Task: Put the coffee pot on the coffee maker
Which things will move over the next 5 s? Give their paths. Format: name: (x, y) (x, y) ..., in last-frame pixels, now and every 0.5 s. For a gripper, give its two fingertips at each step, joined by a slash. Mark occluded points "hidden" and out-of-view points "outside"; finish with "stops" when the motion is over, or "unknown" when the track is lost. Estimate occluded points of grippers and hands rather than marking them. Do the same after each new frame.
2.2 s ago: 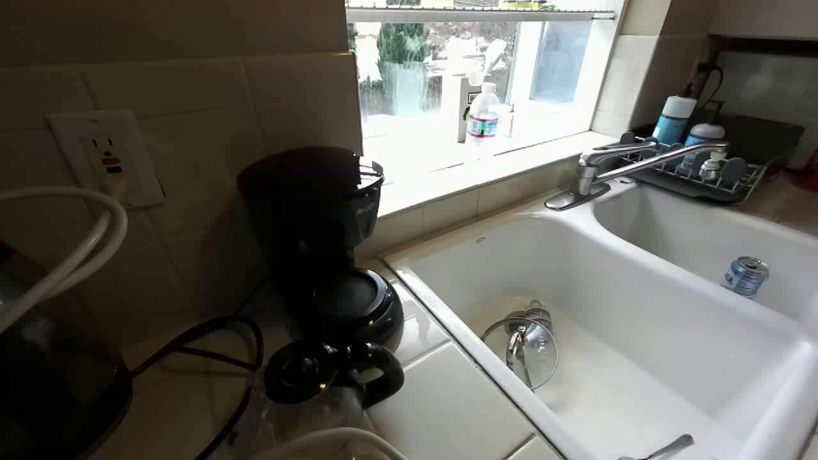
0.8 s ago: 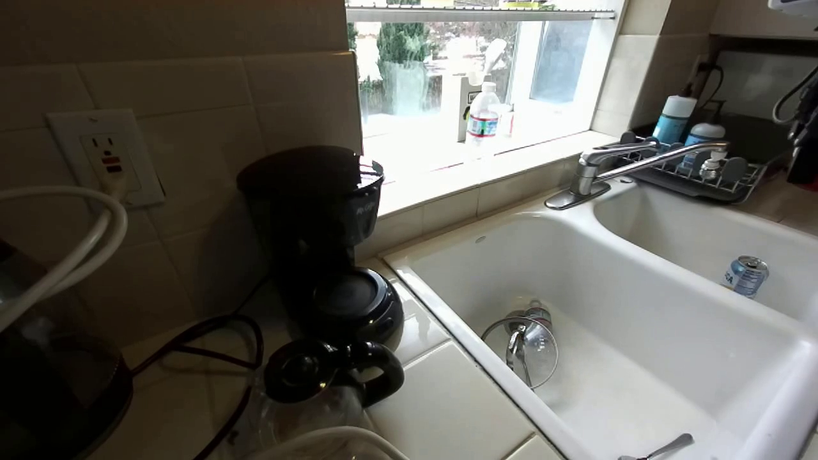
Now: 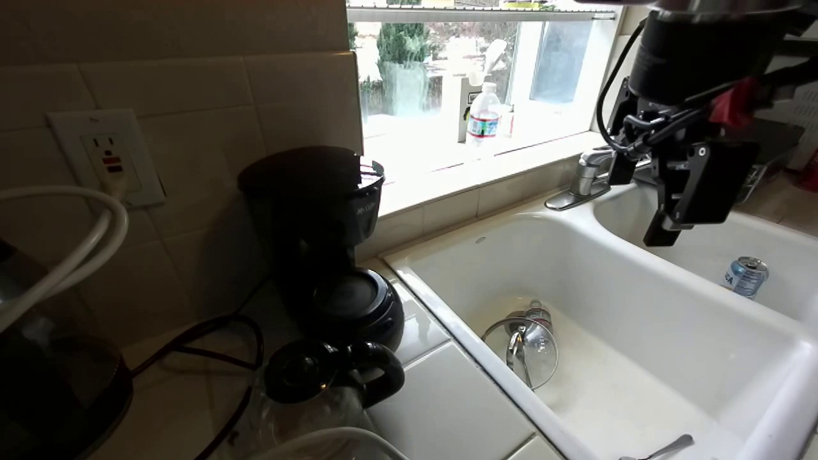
glass coffee pot with black lid and handle: (313, 402) (313, 402) (313, 402) (313, 402) (313, 402) (313, 402) (313, 402) (310, 401) (313, 395) (325, 386) (325, 389)
black robot gripper: (619, 180)/(658, 240) (595, 186)/(632, 246) (496, 235)/(527, 298) (464, 249)/(489, 313) (432, 262)/(452, 328) (400, 277)/(414, 345) (363, 318)/(376, 378) (343, 347)/(354, 391) (341, 354)/(350, 379) stops

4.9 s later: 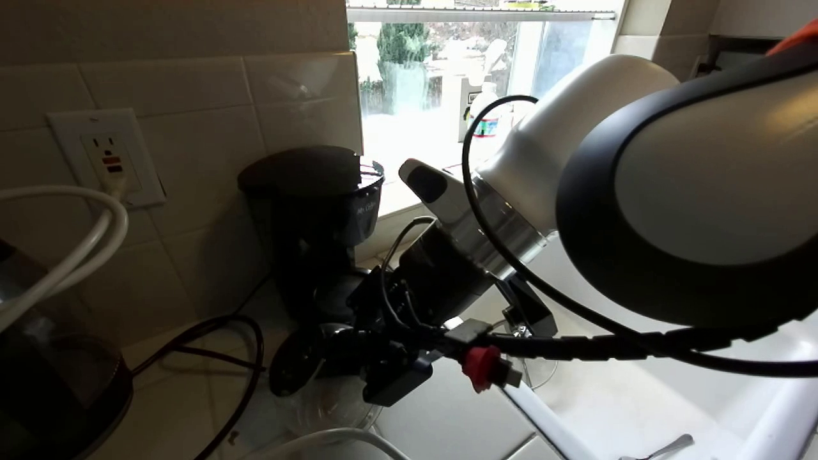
glass coffee pot with black lid and handle: (327, 386) (320, 397) (311, 403) (300, 403) (298, 402) (298, 402) (298, 402) (298, 402) (296, 403) (290, 405) (285, 400)
black robot gripper: (339, 349)/(345, 371) (340, 368)/(347, 389) (342, 371)/(353, 407) (344, 355)/(361, 422) (344, 351)/(363, 424) (346, 353)/(355, 419) (342, 356)/(344, 412) (336, 360)/(331, 403) (328, 367)/(319, 395) (316, 377)/(311, 391) (311, 372)/(307, 387)

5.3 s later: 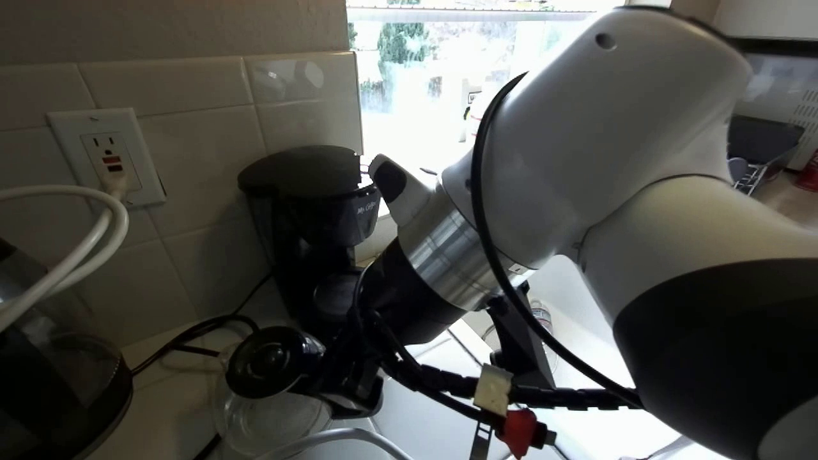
glass coffee pot with black lid and handle: (281, 396) (313, 374) (344, 354) (364, 351) (374, 339) (371, 298) (369, 304) (367, 296) (365, 287) (358, 280) (352, 277)
black robot gripper: (308, 369)/(304, 385) (349, 349)/(347, 366) (387, 331)/(387, 349) (405, 323)/(408, 339) (414, 309)/(419, 325) (404, 266)/(410, 280) (399, 273)/(405, 286) (393, 266)/(400, 278) (388, 258)/(394, 269) (379, 251)/(384, 262) (371, 249)/(376, 259)

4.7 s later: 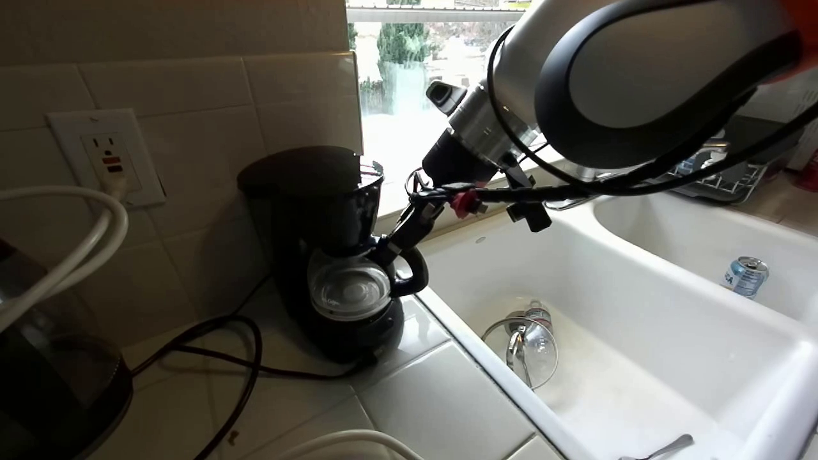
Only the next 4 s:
black robot gripper: (376, 249)/(381, 259) (368, 249)/(373, 259) (365, 248)/(373, 260) (375, 245)/(384, 261) (398, 240)/(408, 261) (421, 236)/(432, 261) (484, 186)/(497, 207) (626, 144)/(642, 160) (640, 144)/(657, 159)

